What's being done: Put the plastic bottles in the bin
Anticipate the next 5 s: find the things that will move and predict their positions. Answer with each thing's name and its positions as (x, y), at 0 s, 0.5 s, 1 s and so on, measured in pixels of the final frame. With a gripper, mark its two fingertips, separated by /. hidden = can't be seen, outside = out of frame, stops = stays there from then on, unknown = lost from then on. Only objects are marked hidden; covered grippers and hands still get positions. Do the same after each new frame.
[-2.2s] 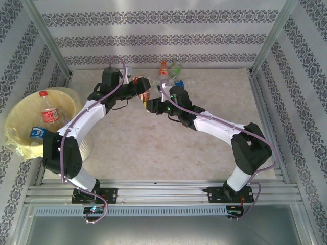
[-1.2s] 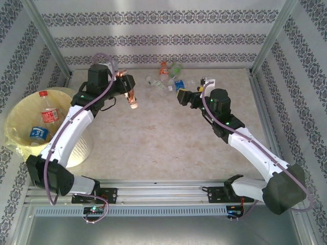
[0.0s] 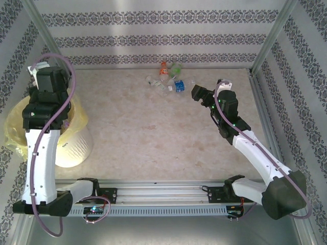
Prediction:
brown-labelled bottle: (60, 107) (62, 117) (64, 119) hidden (63, 119) stops
blue-labelled clear bottle: (182, 86) (182, 86) (182, 86) (182, 86) (182, 86) (182, 86) (182, 87) (183, 92) (185, 100) (176, 102) (172, 100)
robot's left gripper: (37, 90)/(51, 86) (47, 104)/(67, 99) (50, 104)/(74, 96) (92, 91)/(111, 84) (114, 87)/(132, 82) (110, 88)/(128, 83) (110, 90)/(129, 85) (115, 91)/(132, 86) (140, 93)/(155, 95) (164, 99)/(175, 108) (171, 98)/(179, 107)
robot's right gripper: (197, 86)/(213, 91) (195, 87)/(211, 92) (194, 86)/(210, 91) (197, 85)/(213, 90) (197, 74)/(210, 83) (191, 72)/(198, 86) (188, 75)/(190, 89) (189, 84)/(190, 92) (191, 90)/(194, 98) (178, 90)/(182, 96) (174, 89)/(178, 95)

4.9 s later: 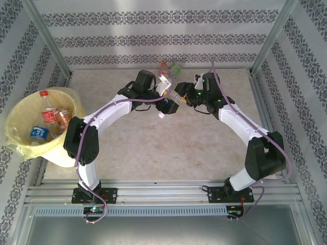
blue-labelled clear bottle: (173, 101) (171, 99) (159, 92) (132, 79) hidden (25, 101) hidden (36, 134) stops
robot's left gripper: (171, 97)/(179, 107) (173, 98)/(178, 105) (159, 90)/(167, 95) (124, 75)/(136, 78) (59, 78)/(74, 75) (16, 110)/(31, 103) (13, 122)/(35, 106) (33, 113)/(53, 97) (91, 86)/(111, 78) (136, 84)/(154, 80) (147, 85)/(163, 80)
robot's right gripper: (174, 90)/(179, 96) (174, 86)/(180, 95) (194, 73)/(202, 83) (199, 76)/(210, 84) (194, 76)/(205, 84) (193, 74)/(205, 81) (193, 74)/(204, 81) (196, 74)/(209, 82) (202, 80)/(216, 88) (209, 84)/(224, 92) (211, 88)/(227, 97)

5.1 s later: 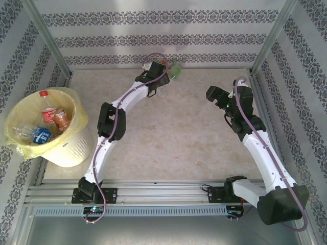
white-labelled clear bottle: (158, 87) (158, 87) (157, 86) (153, 85) (141, 73) (129, 62) (84, 57) (44, 82) (20, 99) (26, 106) (32, 113)
robot's left gripper: (148, 83)/(163, 78) (148, 90)/(163, 85) (151, 89)/(160, 86) (149, 87)/(158, 85) (146, 79)/(156, 77) (136, 67)/(147, 65) (78, 64)/(92, 61) (39, 88)/(54, 84) (13, 105)/(27, 98) (11, 107)/(34, 96) (22, 107)/(31, 98)
robot's right gripper: (212, 89)/(228, 97) (216, 91)/(233, 99) (217, 92)/(234, 100) (216, 91)/(233, 98) (212, 89)/(228, 95) (187, 92)/(203, 91) (184, 86)/(201, 85) (180, 81)/(197, 80) (177, 74)/(194, 74) stops

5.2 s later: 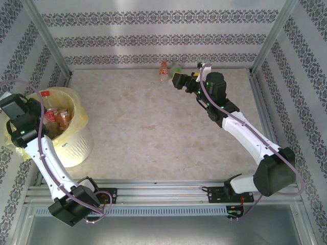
white-labelled clear bottle: (35, 115) (47, 130) stops
robot's left gripper: (27, 112)/(34, 104) (28, 122)/(41, 108) (22, 112)/(35, 96) (33, 106)/(50, 89) (90, 83)/(110, 74) (119, 88)/(135, 83) (118, 89)/(134, 83) (116, 89)/(133, 84) (114, 91)/(132, 86) (116, 92)/(134, 88) (128, 89)/(143, 86)
robot's right gripper: (176, 73)/(192, 74) (176, 74)/(191, 75) (176, 75)/(192, 76) (175, 73)/(191, 75) (183, 68)/(197, 73) (181, 61)/(192, 71) (172, 67)/(182, 75) (170, 78)/(179, 84) (170, 79)/(177, 84) (172, 81)/(175, 84) (175, 82)/(179, 85)

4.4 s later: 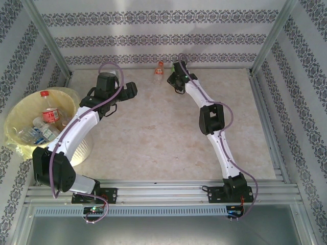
green-labelled bottle: (176, 72) (178, 71) (167, 76) (158, 81) (155, 84) (151, 86) (134, 85) (95, 90) (49, 106) (27, 119) (31, 126)
robot's left gripper: (116, 92)/(133, 88) (124, 90)/(140, 87) (145, 91)/(156, 86) (154, 82)/(163, 76) (159, 78)/(164, 74) (153, 78)/(158, 74) (135, 75)/(142, 72) (75, 66)/(88, 62) (6, 90)/(21, 84) (12, 105)/(27, 102) (11, 107)/(36, 101)
robot's right gripper: (172, 81)/(175, 84) (175, 83)/(178, 85) (168, 93)/(172, 94) (160, 97)/(163, 98) (159, 100)/(164, 100) (166, 95)/(178, 90) (197, 87)/(213, 92) (207, 87)/(222, 95) (206, 83)/(221, 90) (202, 79)/(217, 86) (202, 80)/(216, 87)

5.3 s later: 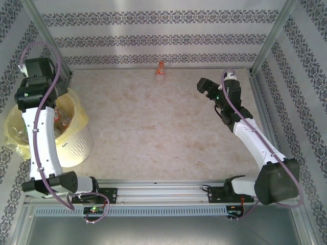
orange-capped bottle: (160, 72) (160, 72) (160, 72) (160, 72) (160, 72) (157, 73) (151, 70) (134, 67) (82, 71) (55, 95) hidden
robot's left gripper: (30, 97)/(55, 87) (124, 68)/(144, 66) (151, 74)/(167, 72) (152, 75)/(168, 75) (152, 81)/(162, 80) (151, 82)/(159, 81) (144, 80)/(154, 79) (128, 81)/(139, 79) (79, 89)/(93, 85) (46, 112)/(60, 105) (48, 122)/(60, 115)
robot's right gripper: (202, 81)/(217, 88) (206, 86)/(222, 93) (209, 90)/(225, 97) (209, 94)/(226, 100) (211, 94)/(229, 100) (213, 93)/(232, 98) (213, 93)/(231, 97) (192, 92)/(210, 91) (185, 85)/(203, 84) (183, 84)/(200, 82) (183, 83)/(201, 82)

